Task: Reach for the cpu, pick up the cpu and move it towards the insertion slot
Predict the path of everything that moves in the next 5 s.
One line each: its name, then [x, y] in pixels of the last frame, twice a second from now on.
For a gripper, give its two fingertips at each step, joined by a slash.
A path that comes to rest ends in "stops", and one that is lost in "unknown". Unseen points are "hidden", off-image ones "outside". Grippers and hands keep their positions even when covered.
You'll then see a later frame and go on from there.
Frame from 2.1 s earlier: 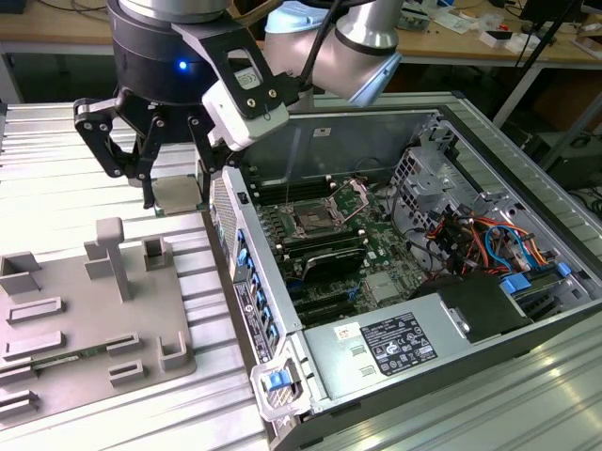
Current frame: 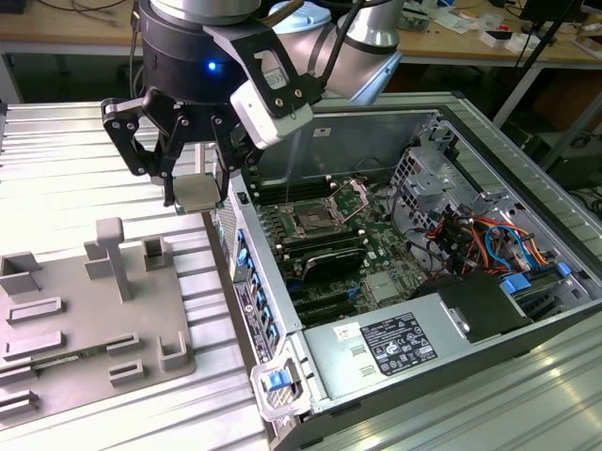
square silver CPU: [197, 193] [197, 193] [197, 193] [201, 192] [205, 192] [210, 191] [217, 190] [222, 189] [227, 188] [232, 188] [237, 187]
gripper: [218, 194]/[172, 201] [219, 194]/[172, 201] [219, 194]/[173, 201] [221, 194]/[175, 200] [225, 193]/[180, 200] [230, 193]/[185, 199] [237, 192]/[193, 198] [242, 191]/[198, 197] [246, 190]/[203, 196] [251, 190]/[208, 196] [257, 189]/[214, 195]

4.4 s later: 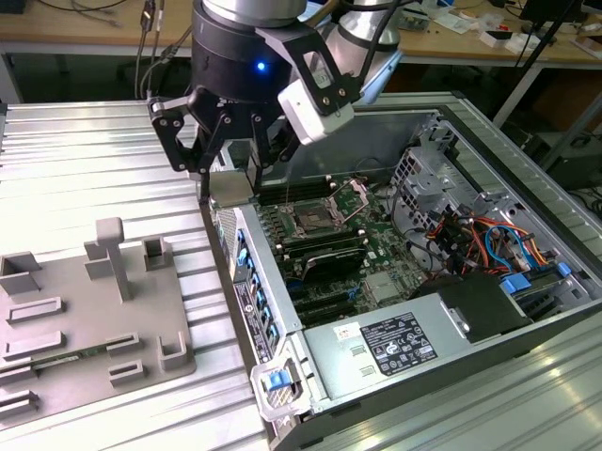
square silver CPU: [230, 188] [236, 187] [242, 187] [247, 186] [248, 186] [256, 185] [268, 184] [280, 183] [292, 182] [303, 181] [312, 180]
gripper: [250, 190]/[207, 196] [255, 189]/[213, 195] [260, 188]/[218, 194] [265, 188]/[223, 193] [266, 188]/[224, 193] [269, 187]/[227, 193] [280, 185]/[240, 191] [295, 183]/[256, 189] [305, 181]/[268, 187] [318, 179]/[282, 185] [327, 178]/[291, 184]

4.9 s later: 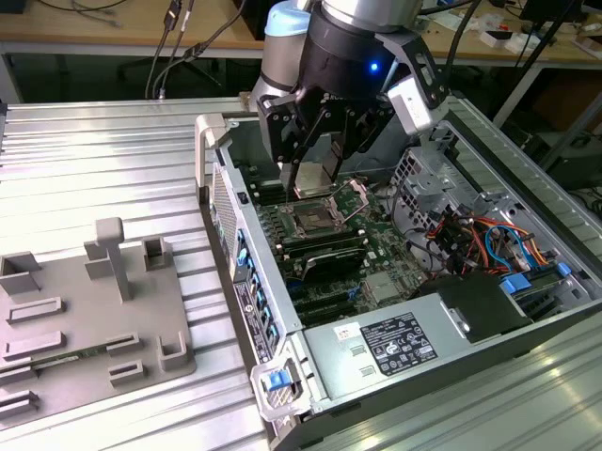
square silver CPU: [311, 180] [314, 180] [317, 179] [320, 179] [324, 178] [329, 175] [334, 173] [339, 171] [345, 166] [354, 162] [362, 158]
gripper: [324, 179]/[288, 184] [333, 177]/[298, 183] [335, 177]/[300, 183] [335, 177]/[300, 183] [335, 177]/[301, 183] [340, 176]/[305, 182] [348, 175]/[314, 180] [351, 170]/[318, 176] [352, 165]/[320, 170] [363, 161]/[331, 165] [375, 155]/[345, 160]

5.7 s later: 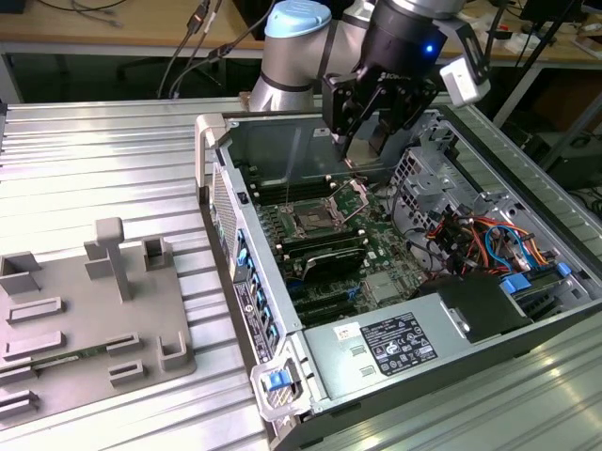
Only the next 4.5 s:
square silver CPU: [361, 155] [361, 155] [361, 154] [360, 154] [358, 151] [354, 146] [350, 139] [346, 133] [343, 129] [339, 124]
gripper: [371, 152]/[341, 155] [371, 153]/[340, 155] [371, 153]/[340, 155] [371, 153]/[340, 155] [370, 151]/[339, 153] [366, 146]/[336, 147] [361, 139]/[331, 140] [357, 134]/[327, 134] [353, 129]/[323, 129] [350, 124]/[321, 124]

